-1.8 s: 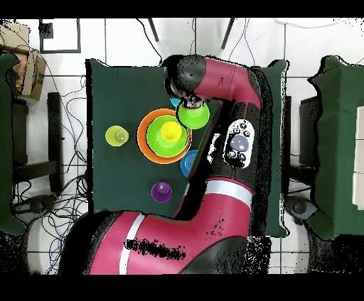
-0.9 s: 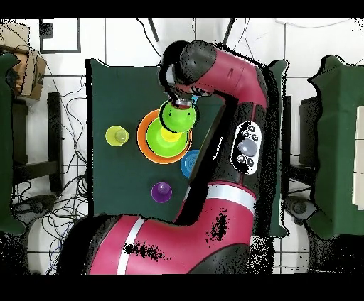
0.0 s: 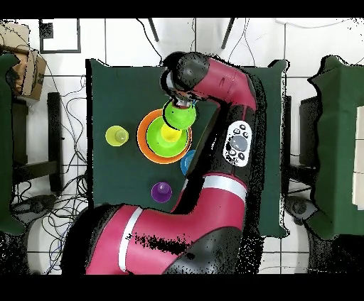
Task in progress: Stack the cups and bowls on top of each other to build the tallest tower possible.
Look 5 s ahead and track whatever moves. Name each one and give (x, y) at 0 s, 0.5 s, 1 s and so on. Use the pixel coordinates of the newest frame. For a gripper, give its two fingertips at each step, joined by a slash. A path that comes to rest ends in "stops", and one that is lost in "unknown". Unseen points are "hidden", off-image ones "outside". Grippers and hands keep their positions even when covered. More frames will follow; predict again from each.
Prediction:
small green bowl: (180, 114) (179, 118) (176, 117) (175, 116) (175, 111) (174, 111) (174, 120) (174, 126) (175, 127) (178, 126) (179, 126)
gripper: (184, 100)/(184, 100) (181, 104)/(181, 104) (180, 104)/(180, 104) (179, 102)/(179, 102) (180, 96)/(180, 96) (179, 96)/(179, 96) (178, 107)/(178, 107) (179, 113)/(179, 113) (179, 112)/(179, 112) (183, 111)/(183, 111) (183, 112)/(183, 112)

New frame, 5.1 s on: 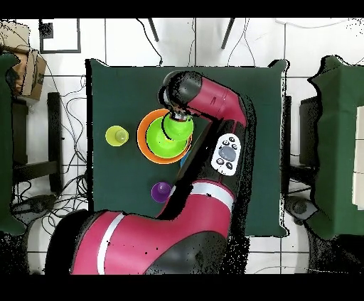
small green bowl: (179, 126) (179, 126) (179, 122) (175, 122) (166, 129) (162, 133) (160, 135) (159, 135) (163, 138) (165, 141) (165, 141)
gripper: (183, 112)/(183, 112) (183, 110)/(183, 110) (183, 106)/(183, 106) (175, 109)/(175, 109) (168, 119)/(168, 119) (167, 122)/(167, 122) (163, 121)/(163, 121) (163, 120)/(163, 120) (169, 124)/(169, 124) stops

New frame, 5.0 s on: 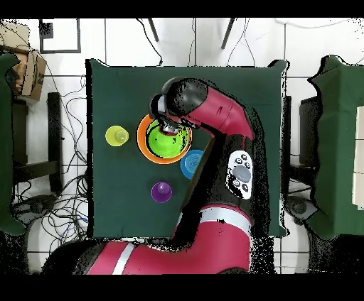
small green bowl: (165, 141) (171, 143) (183, 147) (191, 146) (194, 141) (196, 133) (195, 129) (191, 126) (190, 123) (187, 123) (181, 123)
gripper: (170, 127)/(170, 127) (176, 128)/(176, 128) (190, 133)/(190, 133) (196, 135)/(196, 135) (199, 126)/(199, 126) (200, 118)/(200, 118) (199, 113)/(199, 113) (195, 110)/(195, 110) (195, 108)/(195, 108) (190, 107)/(190, 107) (183, 109)/(183, 109)

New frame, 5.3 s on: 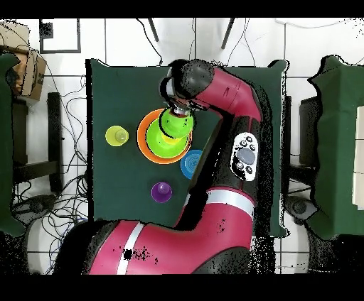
small green bowl: (177, 122) (175, 120) (172, 119) (172, 119) (171, 120) (171, 121) (173, 118) (173, 118) (172, 119) hidden (185, 99)
gripper: (181, 108)/(181, 108) (179, 106)/(179, 106) (176, 104)/(176, 104) (176, 105)/(176, 105) (176, 106)/(176, 106) (175, 107)/(175, 107) (176, 103)/(174, 114) (176, 103)/(173, 114) (175, 110)/(173, 121) (178, 118)/(178, 118) (183, 115)/(183, 115)

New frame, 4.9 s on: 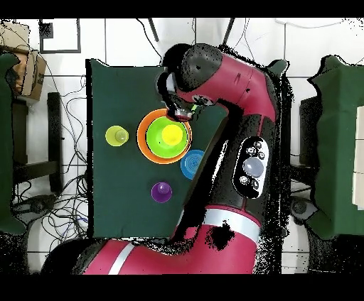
gripper: (182, 115)/(182, 115) (191, 118)/(191, 118) (210, 115)/(210, 115) (222, 109)/(222, 109) (221, 99)/(221, 99) (221, 91)/(221, 91) (223, 90)/(223, 90) (237, 88)/(237, 88) (226, 92)/(226, 92) (215, 96)/(215, 96) (212, 86)/(212, 86)

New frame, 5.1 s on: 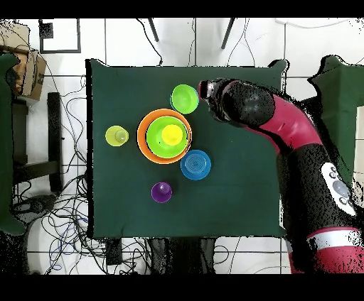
gripper: (211, 83)/(211, 83) (196, 75)/(196, 75) (183, 82)/(194, 83) (180, 84)/(191, 85) (177, 85)/(187, 87) (173, 84)/(182, 87) (173, 82)/(182, 85) (173, 81)/(182, 85) (180, 85)/(190, 90) (191, 81)/(202, 87) (191, 78)/(202, 85)

